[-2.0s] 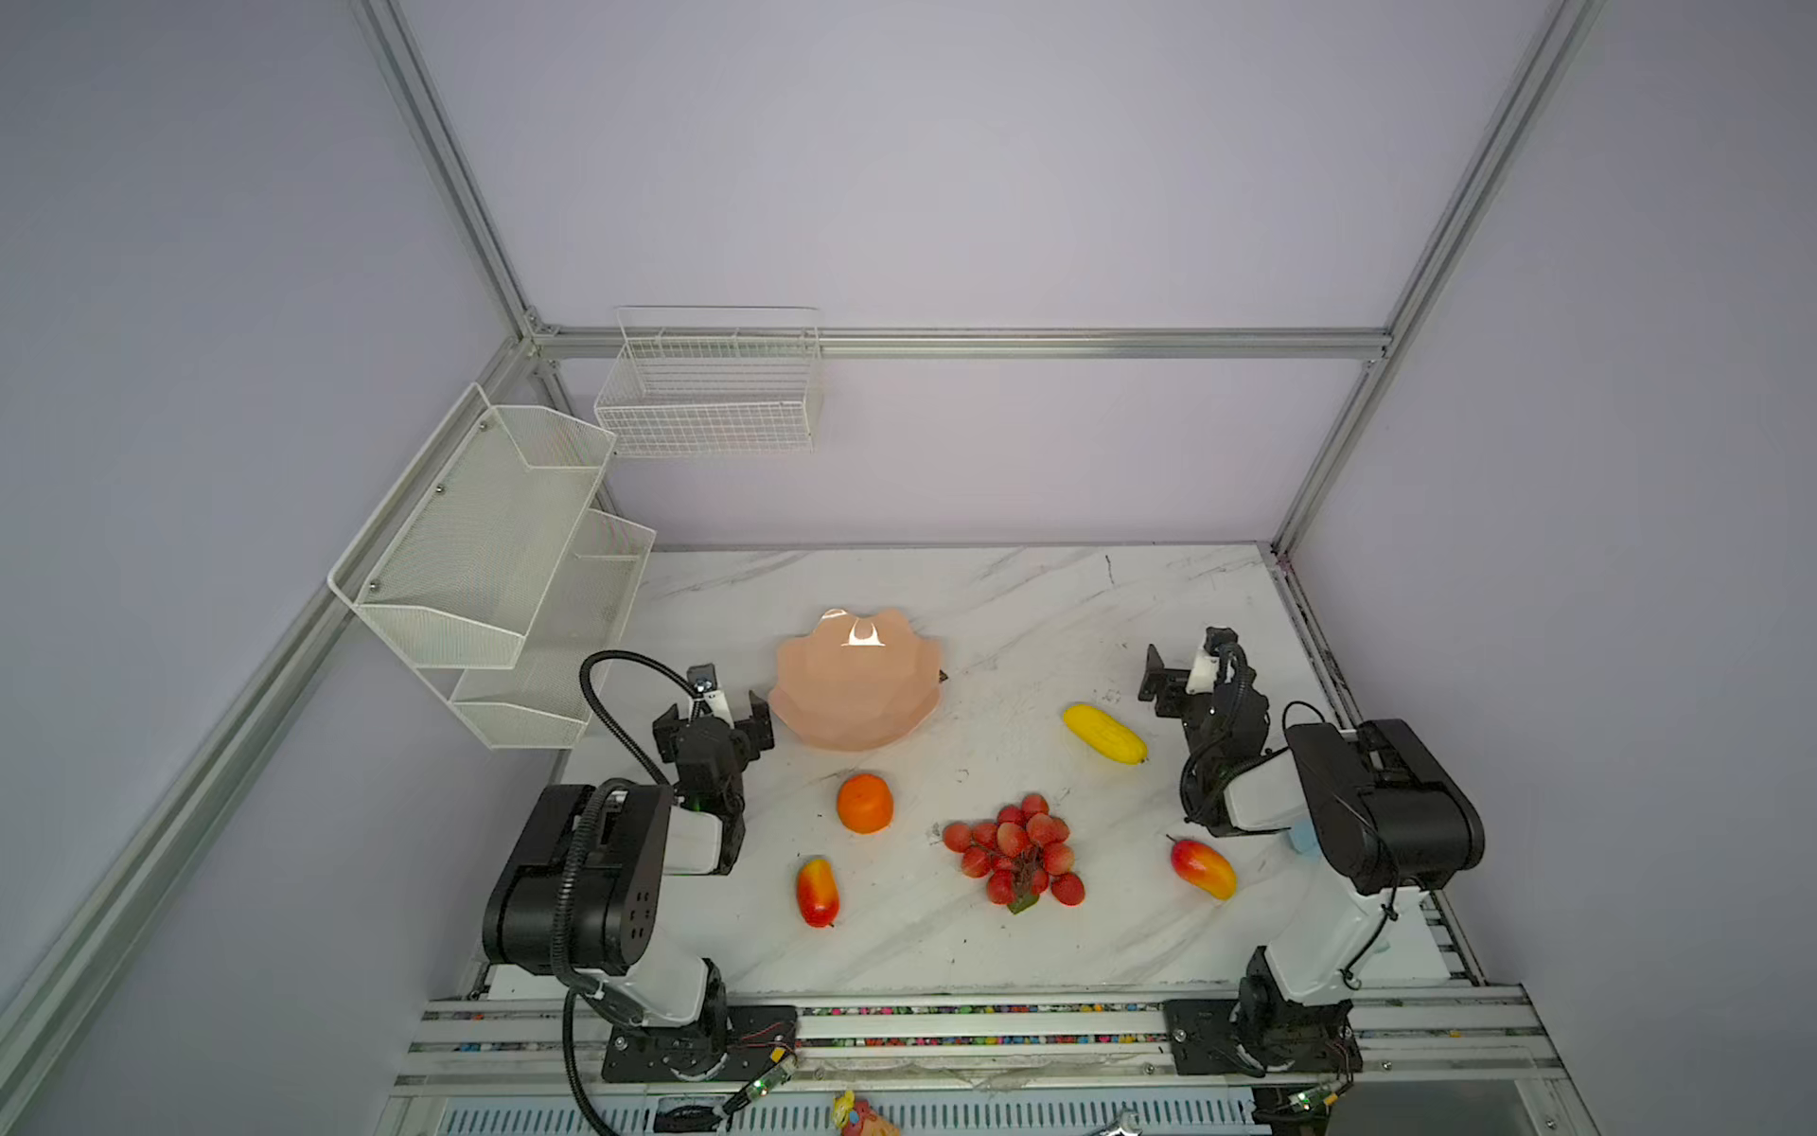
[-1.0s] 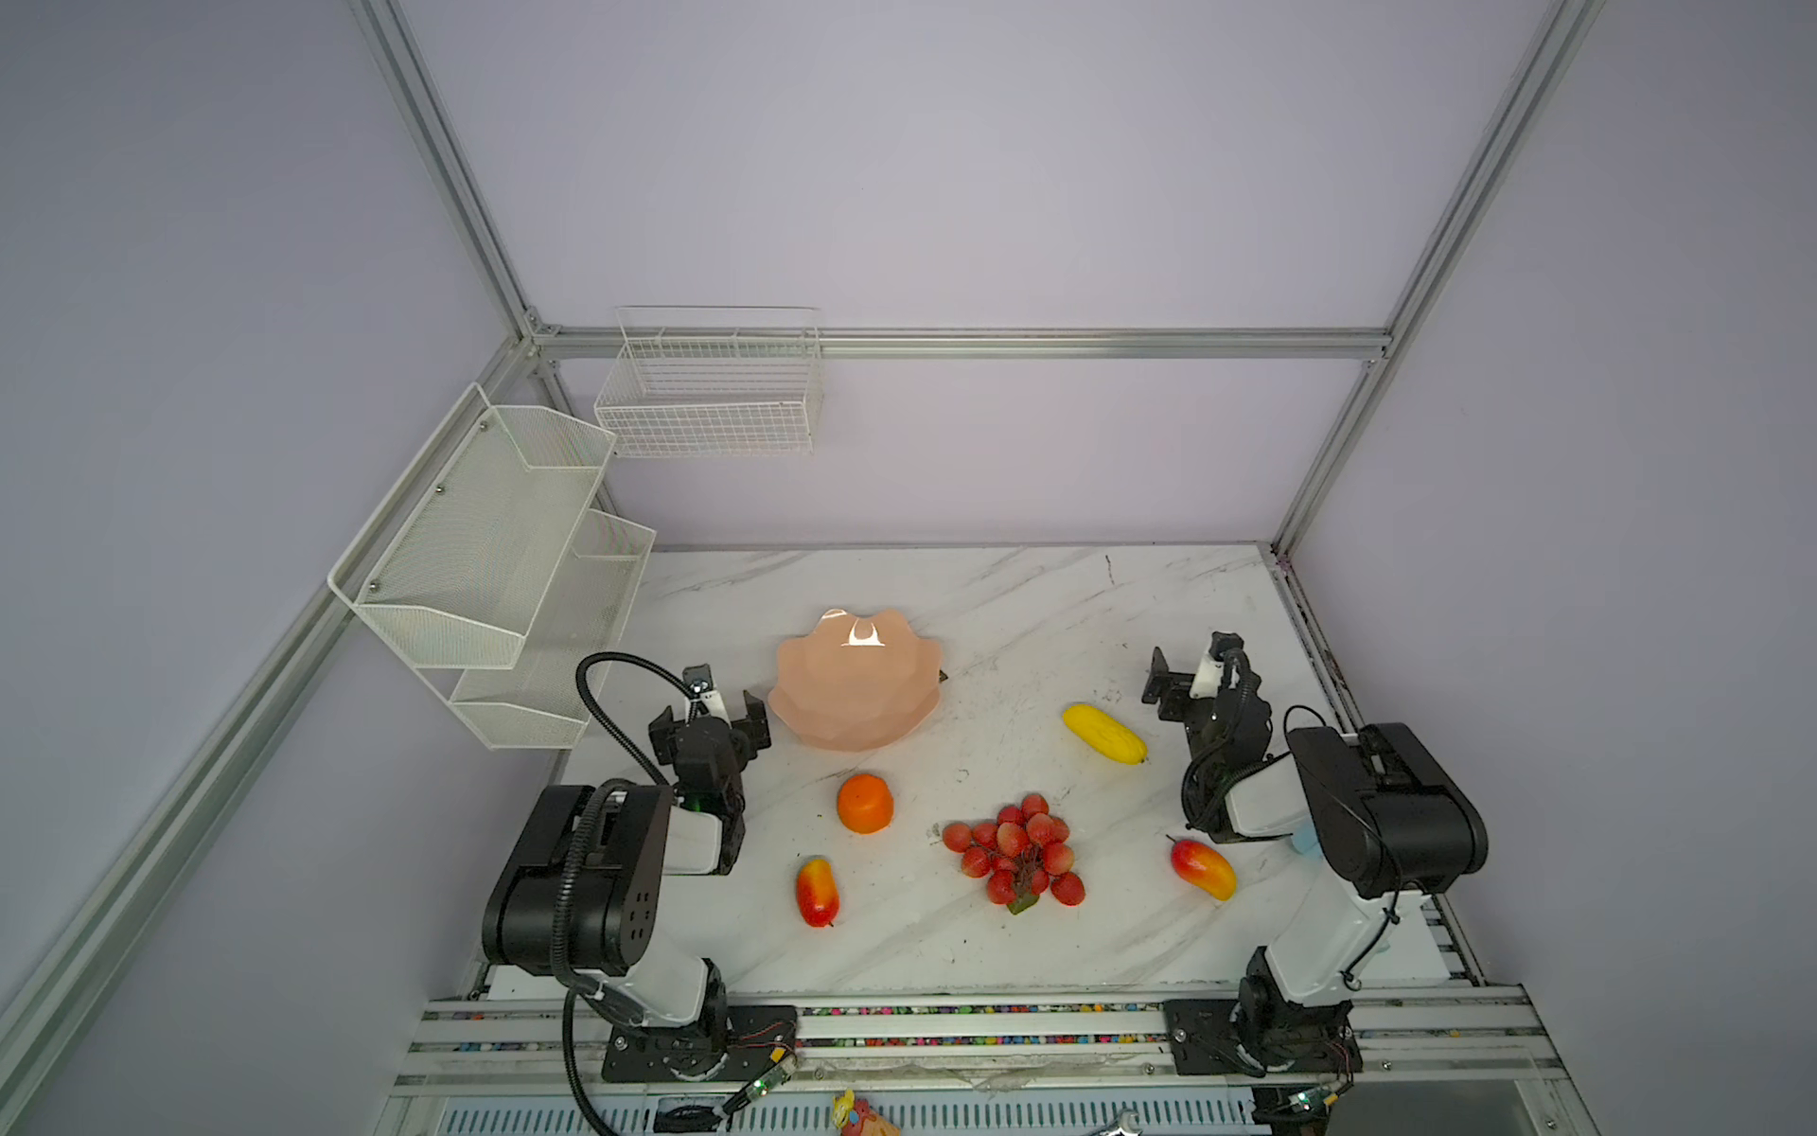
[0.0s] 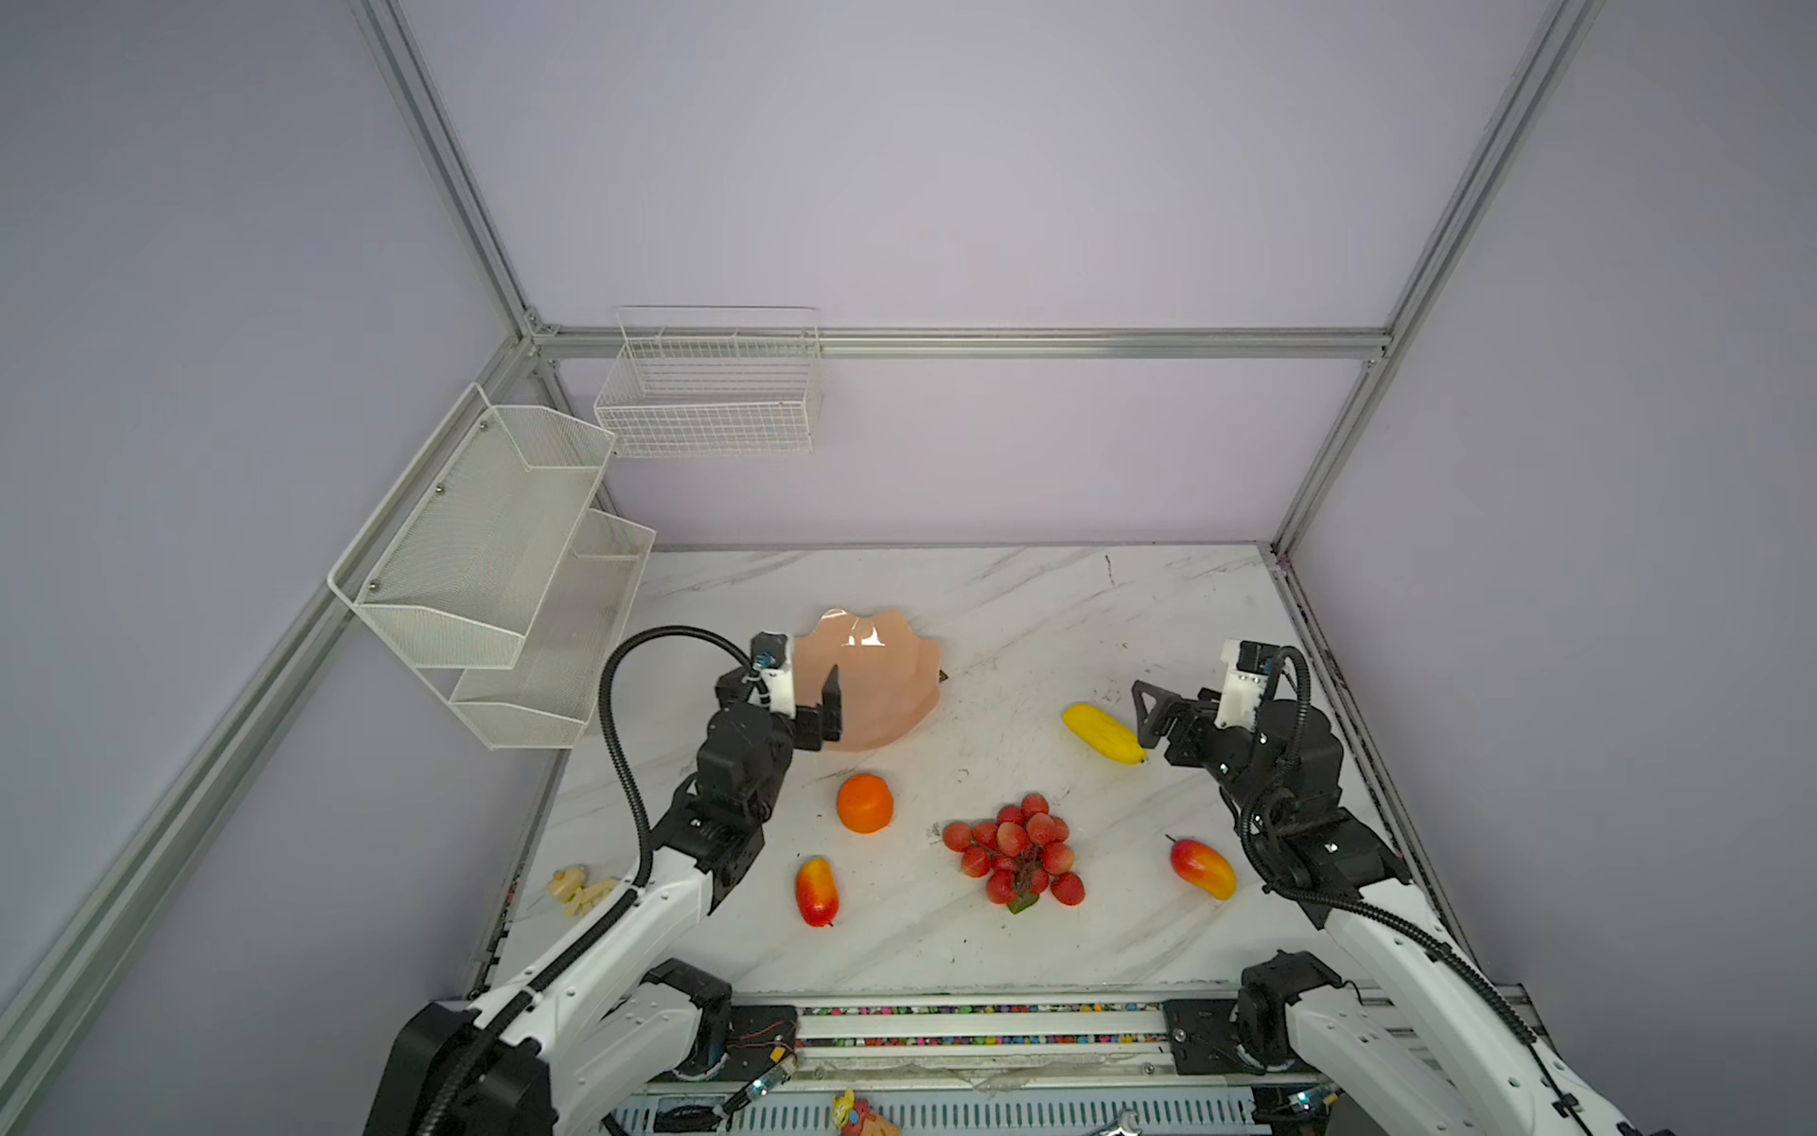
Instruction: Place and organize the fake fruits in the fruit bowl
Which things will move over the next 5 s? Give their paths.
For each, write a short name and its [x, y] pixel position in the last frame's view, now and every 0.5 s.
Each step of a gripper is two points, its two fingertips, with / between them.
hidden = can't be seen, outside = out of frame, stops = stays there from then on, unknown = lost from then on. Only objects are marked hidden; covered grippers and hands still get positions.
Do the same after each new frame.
red grape bunch: [1016, 852] [1016, 852] [1016, 852] [1016, 852] [1018, 853] [1010, 842] [947, 765] [885, 687] [862, 671] stops
robot's left gripper: [765, 661]/[837, 671] [993, 831]/[1018, 882] [1002, 874]/[1022, 921] [1025, 872]/[1036, 898] [1029, 878]/[1036, 893] [1023, 842]/[1024, 845] [921, 647]/[924, 648] [859, 634]/[862, 634] [868, 648]/[871, 649] [845, 632]/[891, 645] [817, 722]/[875, 724]
robot's right gripper: [1136, 685]/[1200, 693] [1099, 758]/[1148, 770] [1093, 775]/[1139, 786] [1090, 773]/[1136, 784] [1086, 768]/[1132, 779] [1075, 751]/[1119, 759] [1033, 682]/[1066, 669] [943, 709]/[975, 683] [954, 718]/[989, 696] [957, 726]/[994, 704] [950, 776]/[985, 741]

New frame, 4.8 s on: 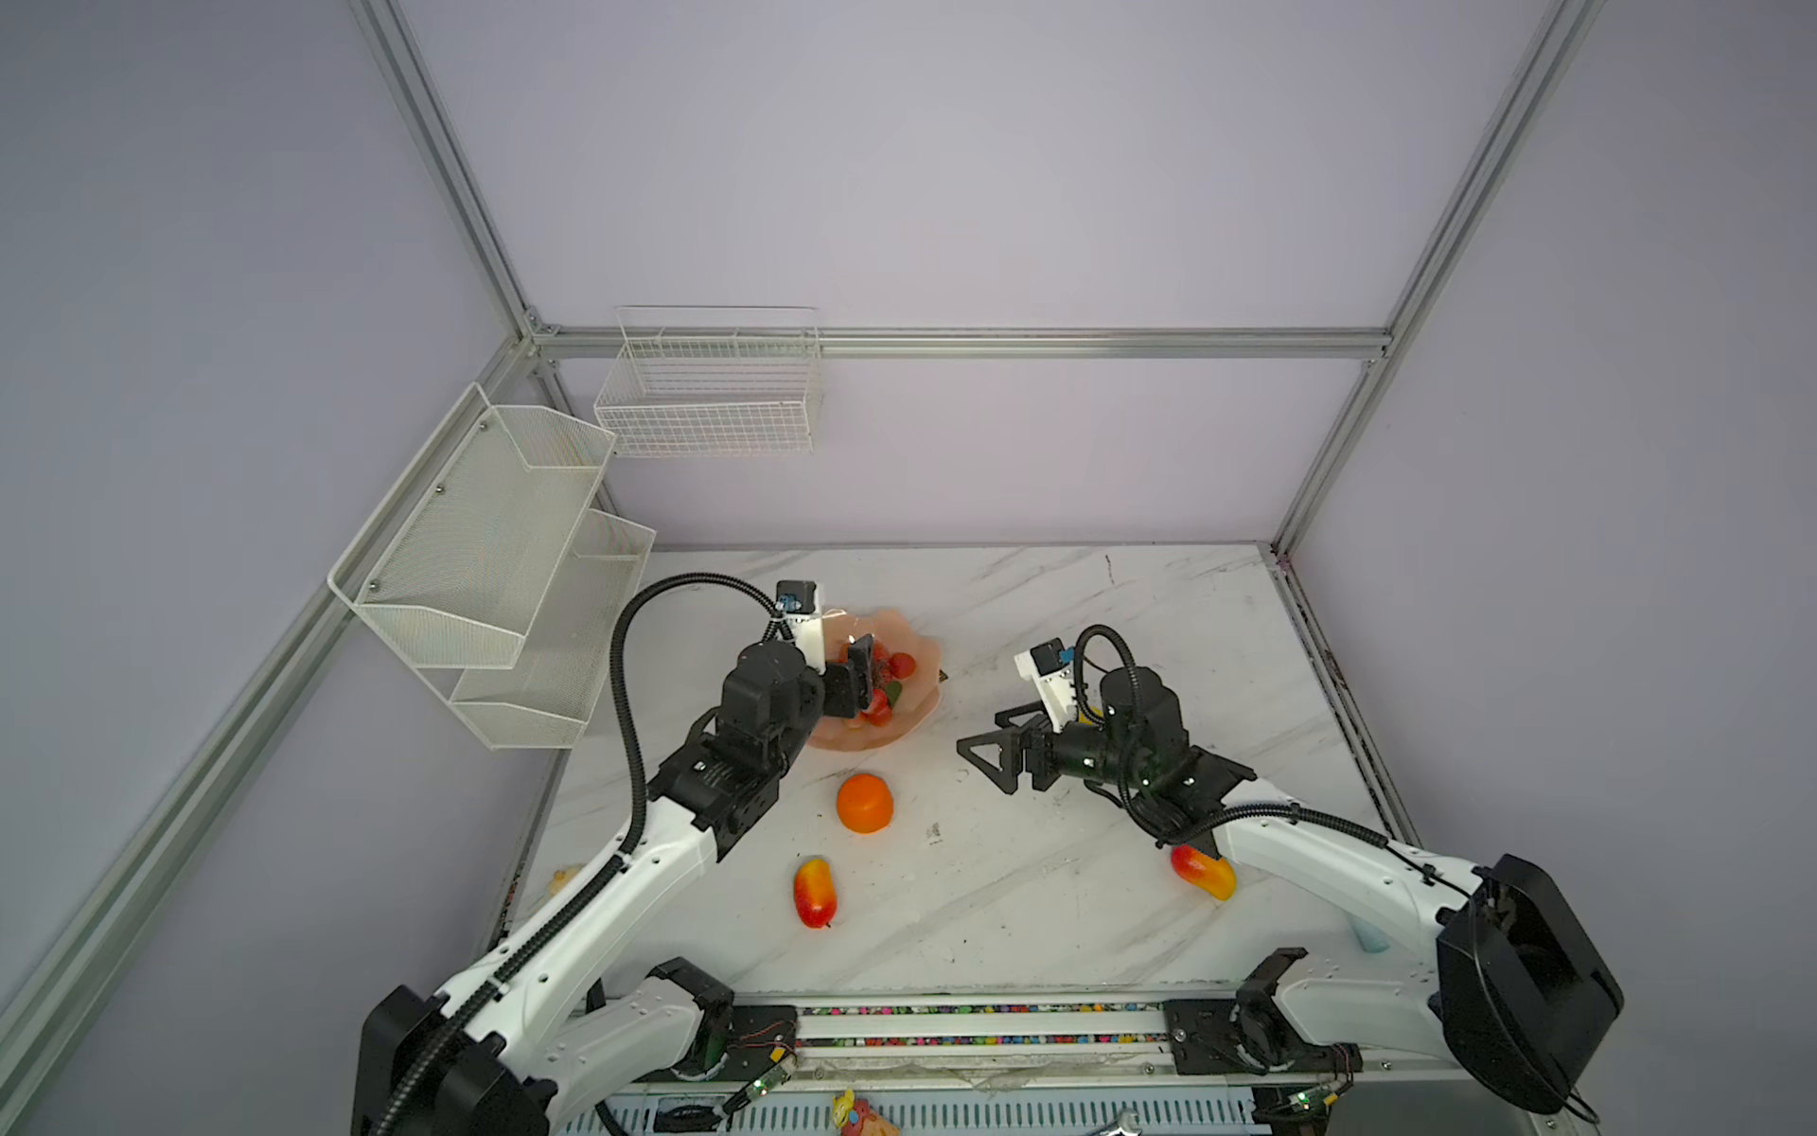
orange: [863, 804] hidden hidden hidden [883, 781] hidden hidden hidden [812, 670] stops
robot's left gripper: [813, 635]/[871, 641] [832, 770]/[892, 773] [833, 794]/[894, 796] [848, 795]/[892, 798] [858, 762]/[901, 767] [792, 648]/[836, 647] [788, 647]/[827, 647] [787, 645]/[827, 646] [775, 629]/[830, 629] [783, 752]/[842, 746] [783, 863]/[844, 852]
robot's right gripper: [958, 747]/[995, 720] [953, 808]/[986, 769] [950, 809]/[983, 770] [943, 811]/[977, 774] [932, 795]/[963, 752] [908, 754]/[943, 716] [910, 750]/[947, 716] [911, 748]/[950, 715] [919, 749]/[958, 716] [918, 816]/[953, 772] [904, 866]/[933, 816]

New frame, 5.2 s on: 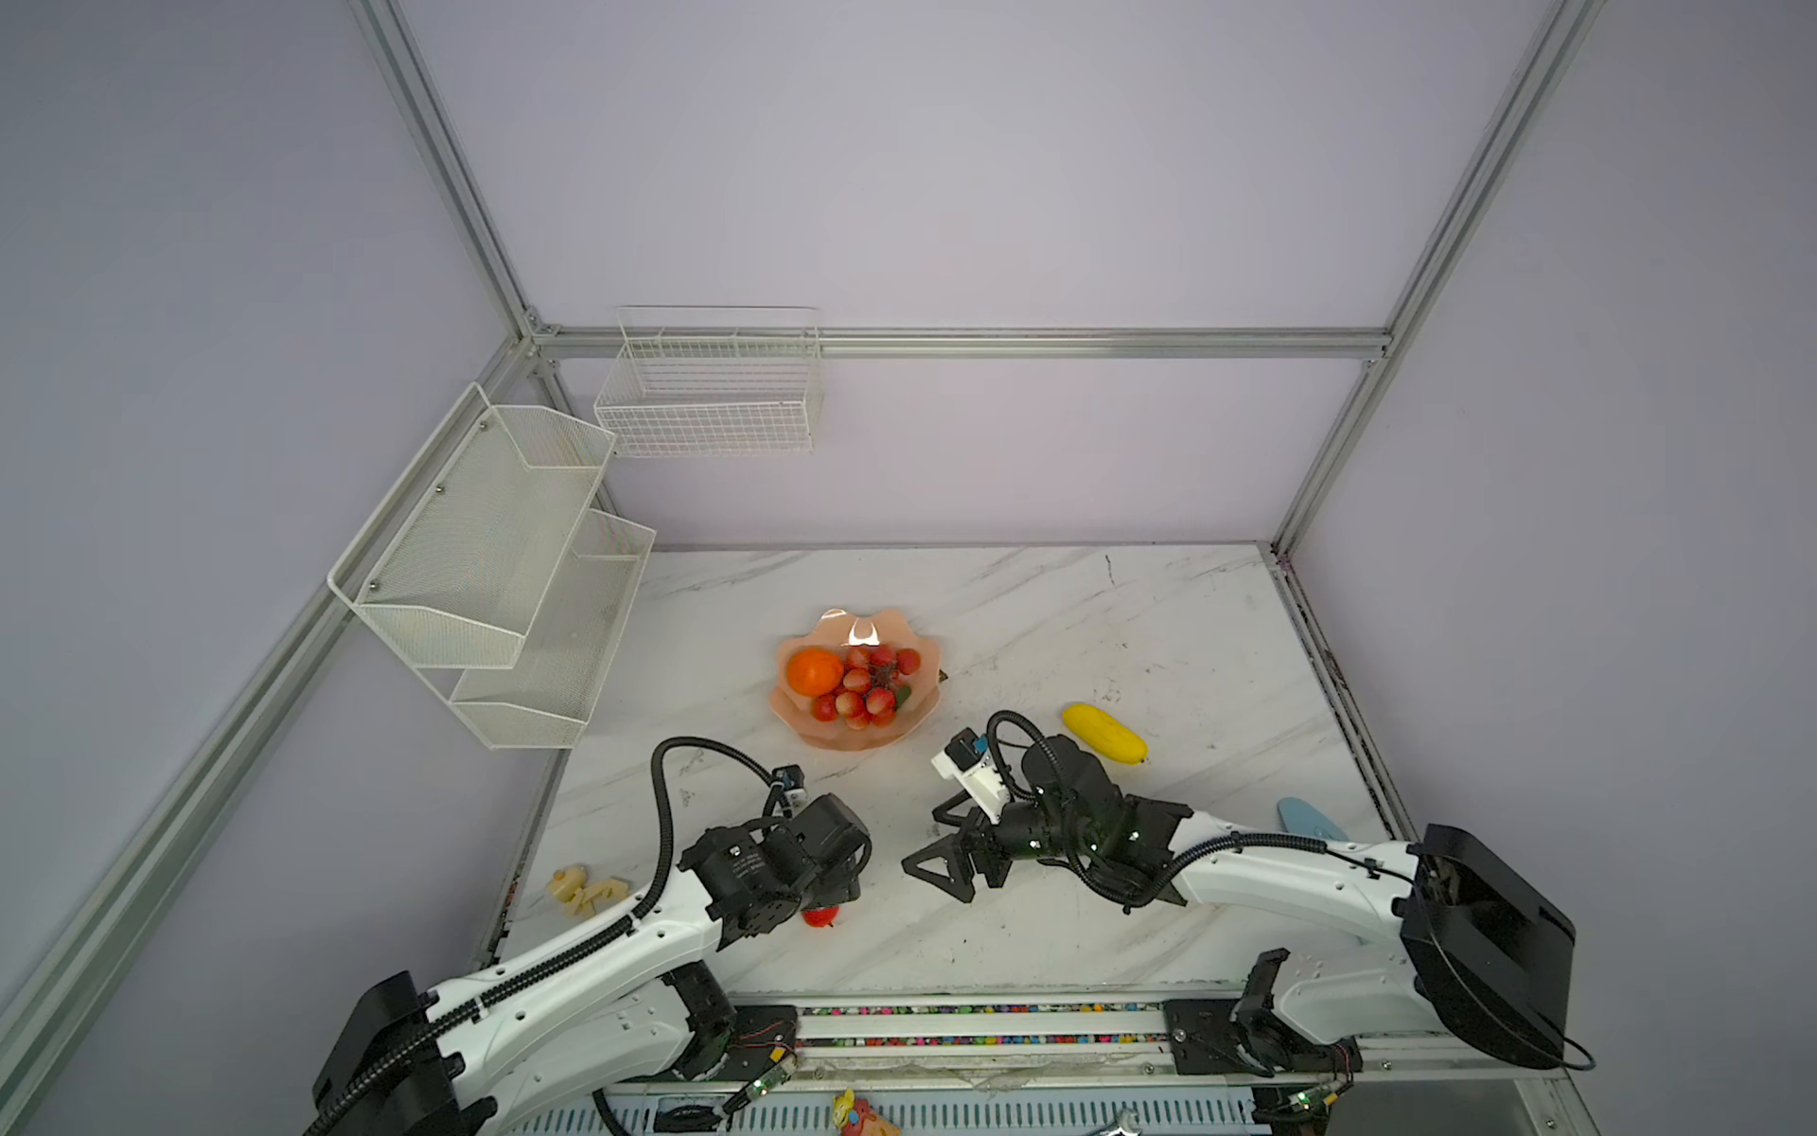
red-yellow mango: [818, 892] [818, 892] [821, 889] hidden hidden hidden [818, 713] hidden hidden [818, 713] [818, 713]
yellow banana: [1104, 733] [1104, 733] [1104, 733] hidden [1104, 733] [1104, 733] [1104, 733] [1104, 733] [1101, 731] [1096, 730] [1005, 690]
robot's left gripper: [785, 875]/[845, 864] [793, 889]/[842, 878] [804, 880]/[838, 875] [789, 728]/[822, 724] [809, 706]/[839, 702] [809, 703]/[838, 696] [804, 699]/[846, 688] [871, 667]/[925, 675] [923, 720]/[983, 764] [909, 712]/[972, 753] [808, 691]/[882, 704]
robot's right gripper: [905, 867]/[934, 818] [903, 872]/[932, 824] [900, 862]/[930, 815] [937, 760]/[976, 733] [941, 758]/[981, 732] [943, 755]/[983, 730] [948, 749]/[991, 728] [1062, 698]/[1125, 712] [1075, 727]/[1142, 734] [1078, 737]/[1119, 739] [1012, 689]/[1039, 688]

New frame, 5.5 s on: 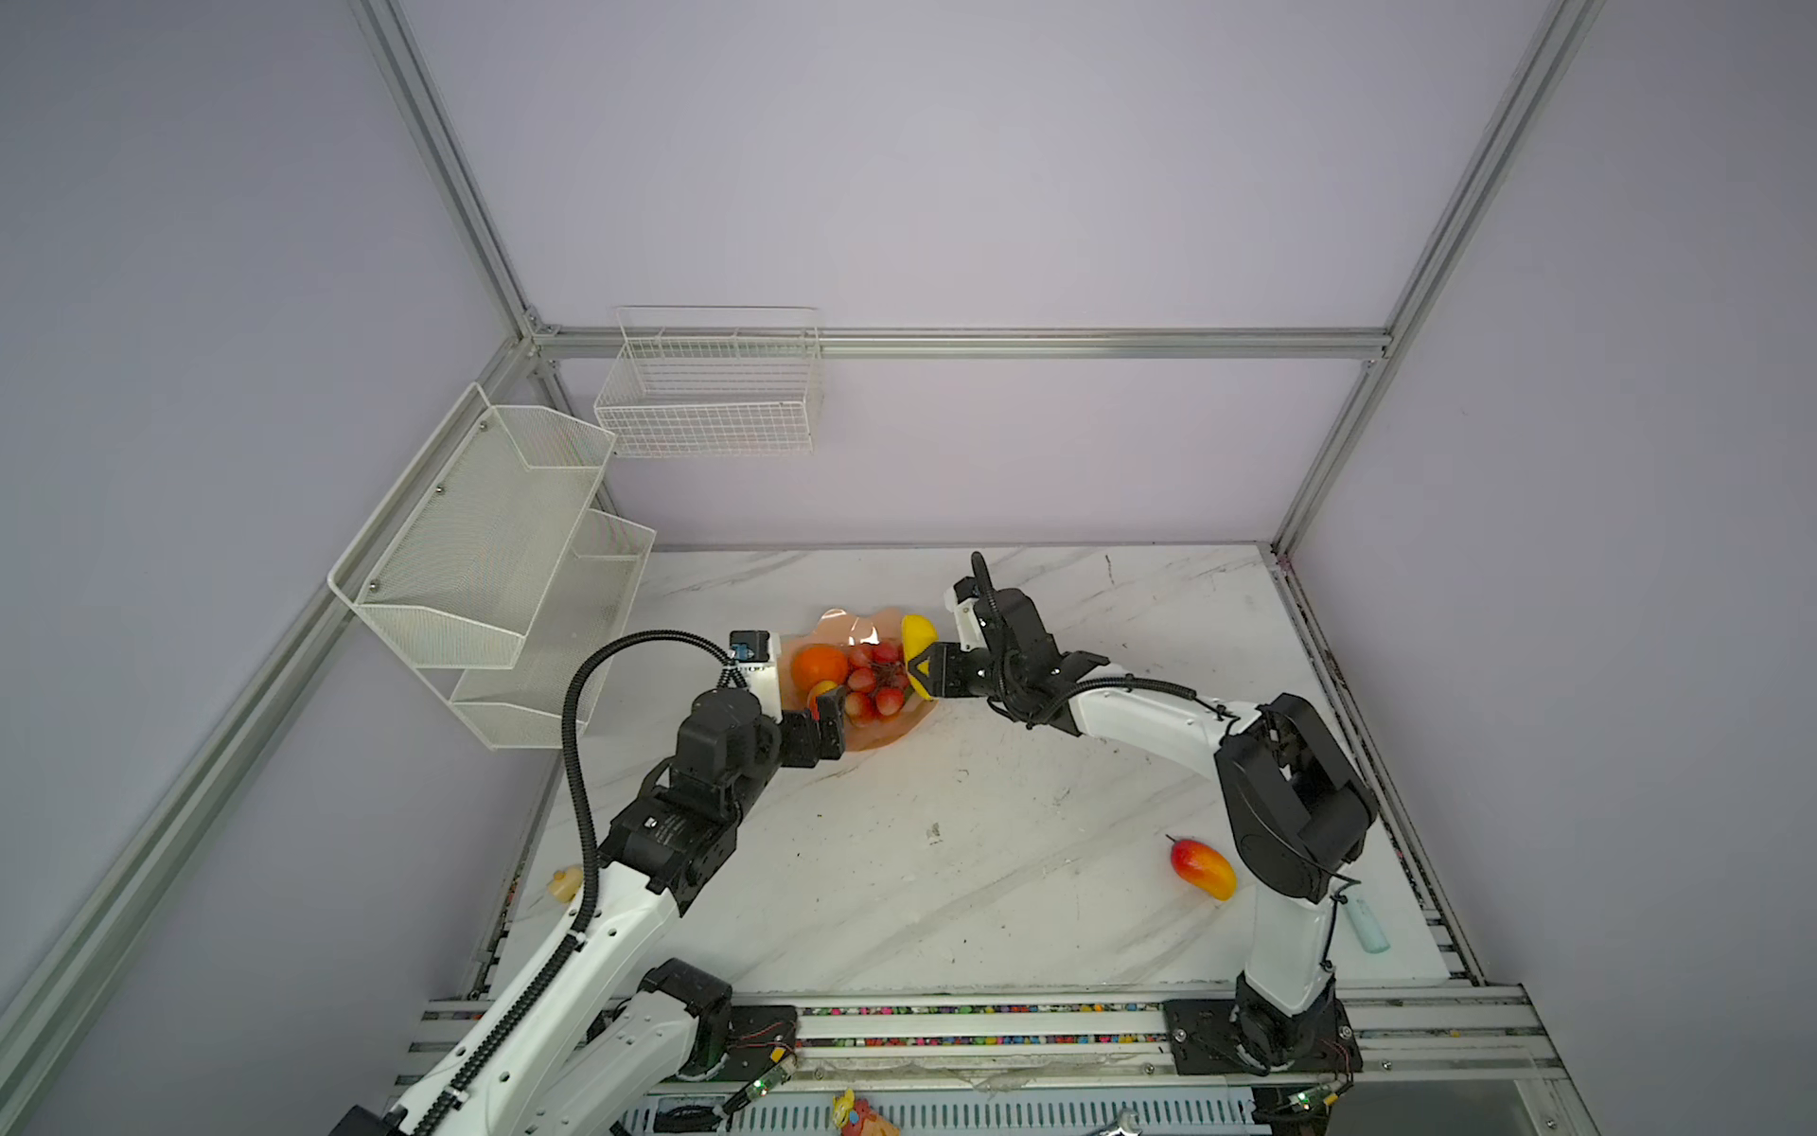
red-yellow mango: [1204, 866] [1204, 866] [1204, 866] [1204, 866] [1204, 866] [1204, 867] [1204, 869] [1206, 882] [1201, 875] [1082, 745] [941, 681]
robot's left gripper: [765, 690]/[841, 692] [763, 699]/[838, 700] [766, 701]/[841, 701] [910, 713]/[966, 757] [1098, 767]/[1123, 839] [1188, 804]/[1196, 883] [1209, 815]/[1212, 890] [1218, 847]/[1216, 909] [1212, 853]/[1212, 886] [1087, 730]/[1102, 760] [918, 663]/[946, 683]
robot's right gripper: [909, 664]/[934, 664] [905, 662]/[932, 664] [899, 663]/[934, 666] [1042, 668]/[1101, 690] [1156, 606]/[1214, 637] [1082, 659]/[1132, 655] [1071, 684]/[1115, 674] [1068, 684]/[1113, 674] [1071, 677]/[1116, 669] [1080, 620]/[1138, 625] [1009, 708]/[1054, 704]

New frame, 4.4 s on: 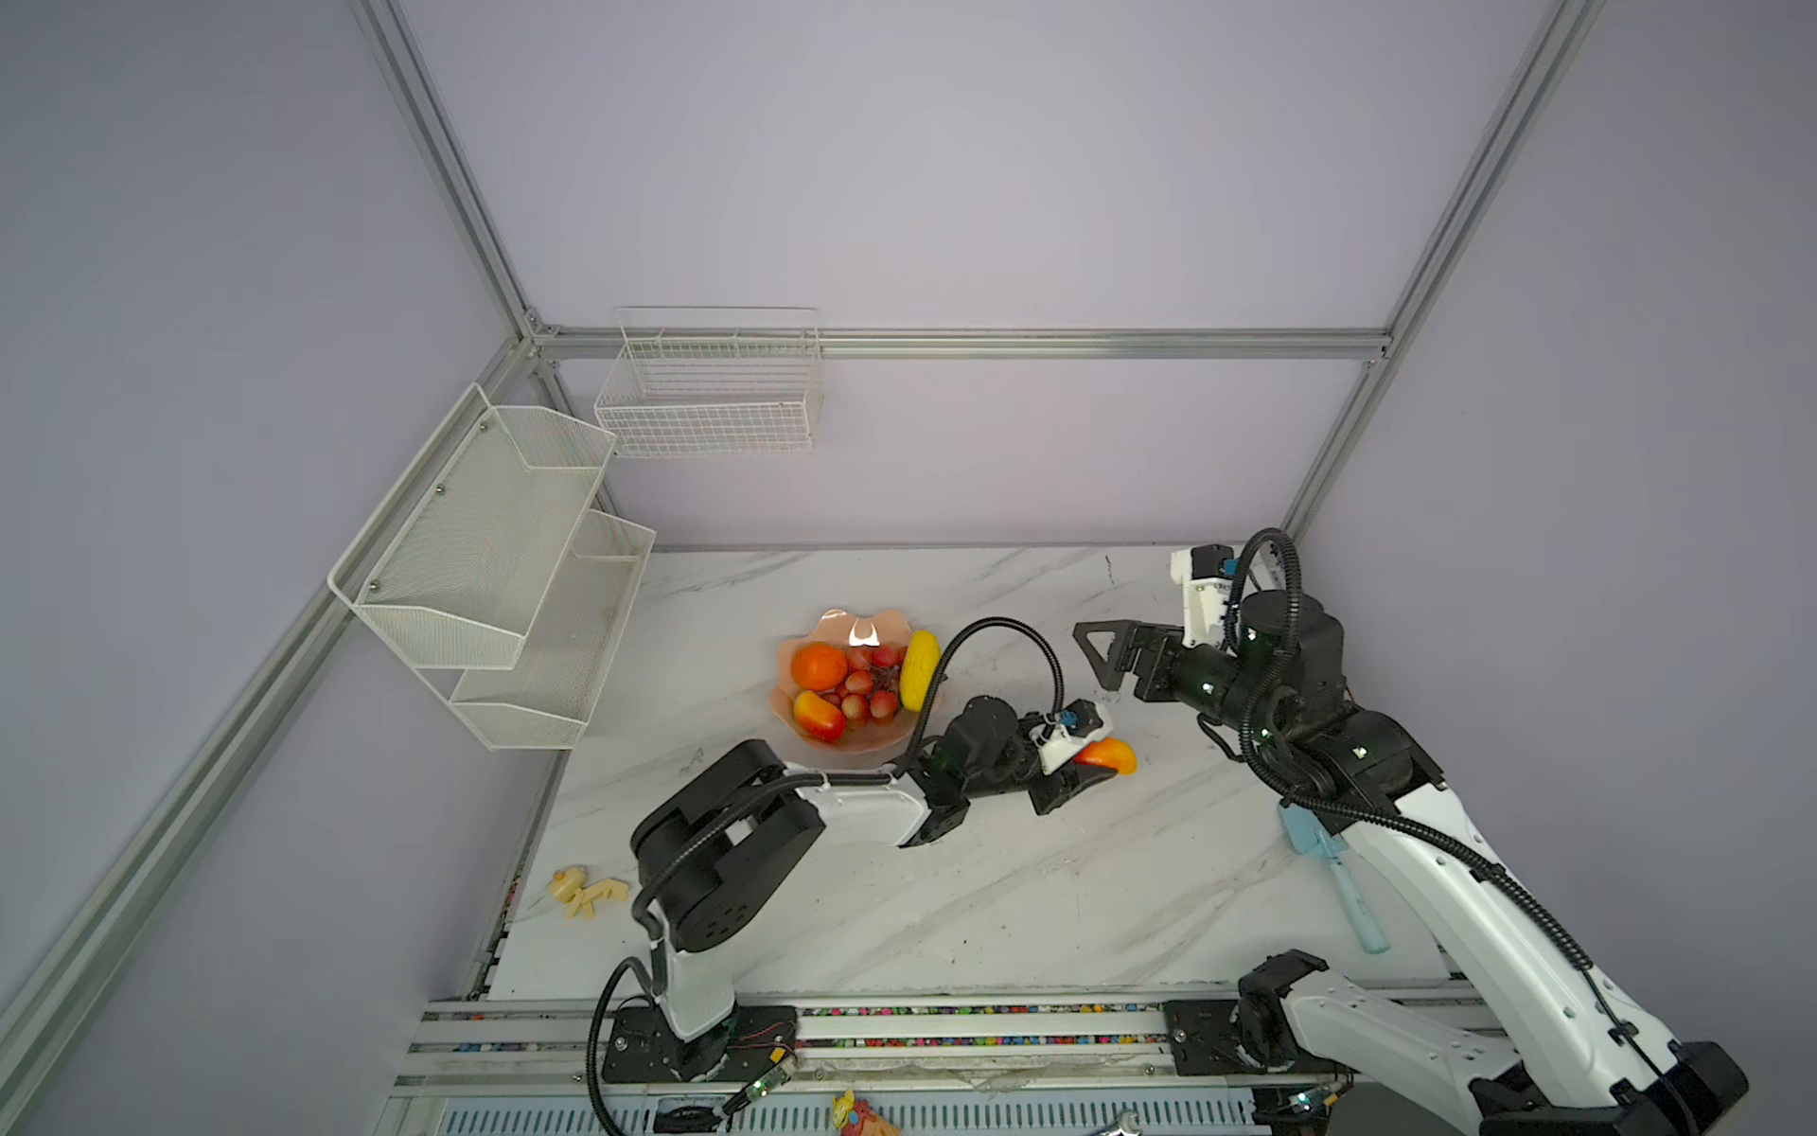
red-yellow mango: [1101, 755] [954, 679] [860, 693] [858, 710] [857, 730] stops
robot's left gripper: [1102, 742]/[1114, 772] [942, 665]/[969, 687] [849, 682]/[876, 695] [848, 703]/[875, 716] [835, 722]/[876, 742] [818, 683]/[881, 707] [650, 758]/[731, 735] [620, 750]/[694, 718] [661, 721]/[733, 702] [675, 713]/[747, 700] unknown
robot's right gripper: [1077, 628]/[1135, 633] [1023, 695]/[1069, 692] [968, 725]/[1009, 714] [967, 724]/[1008, 713] [965, 724]/[1007, 714] [981, 703]/[1027, 702] [1132, 656]/[1198, 677] [1152, 664]/[1223, 673] [1184, 664]/[1253, 679] [1167, 643]/[1234, 652] unknown

